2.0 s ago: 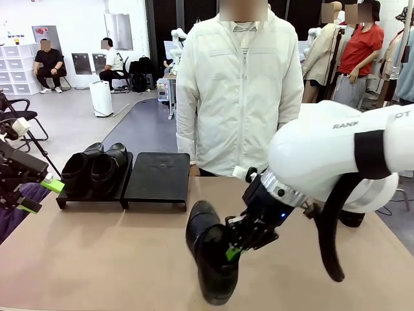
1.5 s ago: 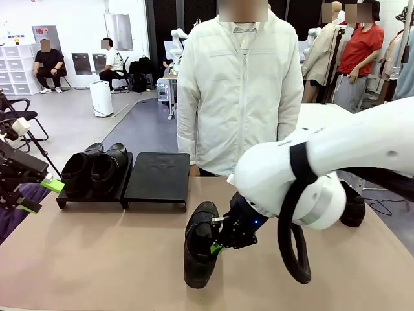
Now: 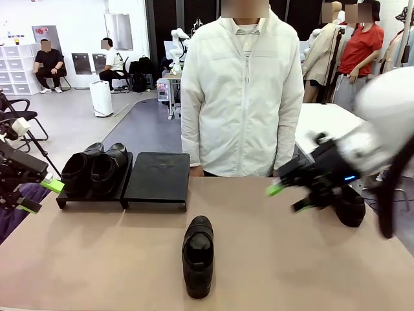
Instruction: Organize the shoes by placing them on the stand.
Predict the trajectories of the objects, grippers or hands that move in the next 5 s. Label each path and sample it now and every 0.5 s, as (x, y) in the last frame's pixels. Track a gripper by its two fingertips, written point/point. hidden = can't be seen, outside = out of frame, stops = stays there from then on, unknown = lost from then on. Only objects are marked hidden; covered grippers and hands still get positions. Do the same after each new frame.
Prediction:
robot's left gripper: (60, 190)/(40, 208) (60, 190)/(40, 208) (60, 190)/(40, 208) (61, 189)/(41, 208) (184, 190)/(152, 207) (237, 218)/(203, 228) (237, 217)/(202, 227) (234, 243)/(199, 249) (234, 247)/(201, 253) (226, 253)/(206, 256) (215, 259)/(212, 259)
robot's right gripper: (289, 210)/(267, 193) (382, 214)/(365, 190) (383, 217)/(365, 195) stops

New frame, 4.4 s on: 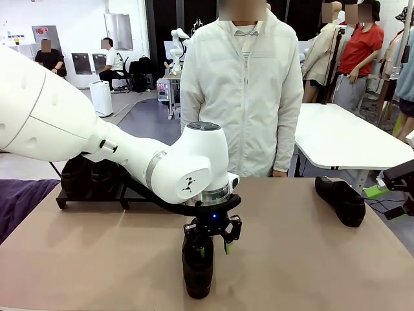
black leather shoe: (198, 257) (198, 257) (193, 237) (178, 223) (156, 214) (134, 205) (114, 164) (129, 155) (136, 158) (139, 163) (141, 166)
robot's left gripper: (227, 252)/(204, 256) (217, 259)/(211, 260) (211, 251)/(210, 251) (172, 210)/(170, 210) (141, 210)/(139, 210) (147, 207)/(146, 207) (123, 161)/(122, 161) (140, 150)/(139, 149) (142, 152)/(141, 152) (151, 160)/(150, 160) (147, 165)/(146, 165)

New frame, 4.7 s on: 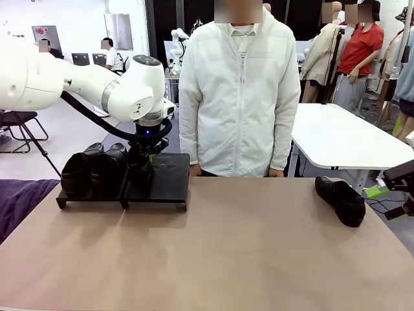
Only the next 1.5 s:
robot's left gripper: (150, 161)/(149, 160) (148, 167)/(146, 167) (154, 160)/(140, 158) (154, 163)/(124, 158)

